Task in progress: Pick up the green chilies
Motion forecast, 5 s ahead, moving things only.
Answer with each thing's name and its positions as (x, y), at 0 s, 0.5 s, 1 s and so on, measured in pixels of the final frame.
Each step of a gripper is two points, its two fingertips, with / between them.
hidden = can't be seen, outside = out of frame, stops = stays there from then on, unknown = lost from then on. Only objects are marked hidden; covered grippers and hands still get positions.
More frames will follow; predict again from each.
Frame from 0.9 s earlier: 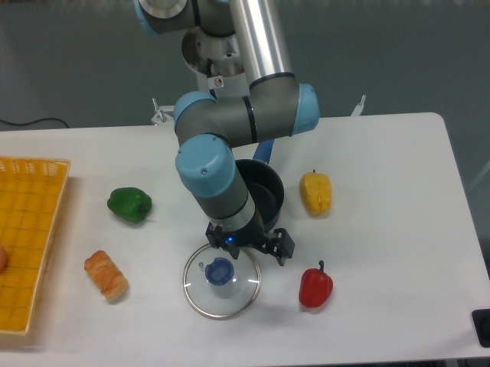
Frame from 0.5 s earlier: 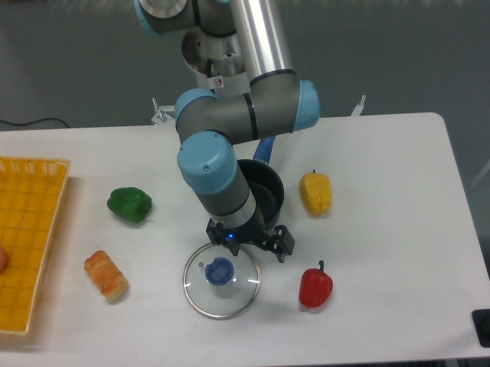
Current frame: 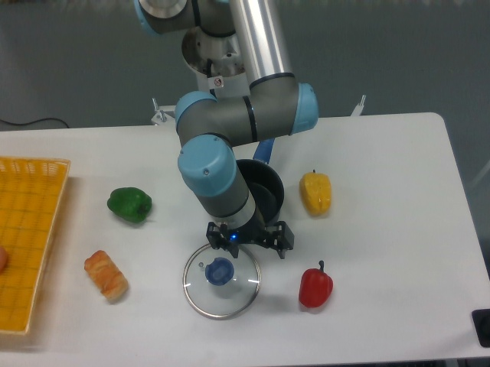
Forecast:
gripper: (282, 254)/(239, 254) (311, 250)/(267, 255) (280, 243)/(239, 250) (223, 225)/(181, 228) (160, 226)/(133, 204) (136, 238)/(125, 204) (117, 217)/(113, 182) (116, 214)/(113, 179) (118, 217)/(115, 182) (125, 219)/(121, 185) (133, 216)/(129, 187)

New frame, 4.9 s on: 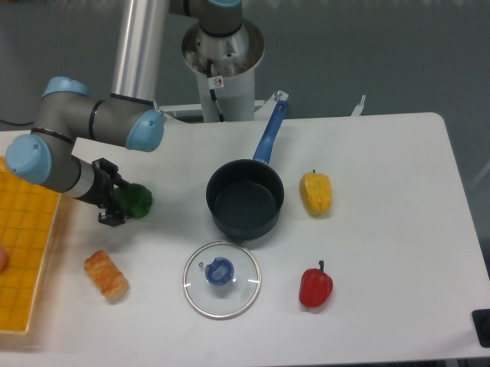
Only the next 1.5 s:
green bell pepper: (132, 201) (137, 201) (146, 201) (168, 203)
gripper: (131, 216)/(127, 186) (138, 213)/(134, 190) (146, 214)/(140, 193) (168, 213)/(157, 193)

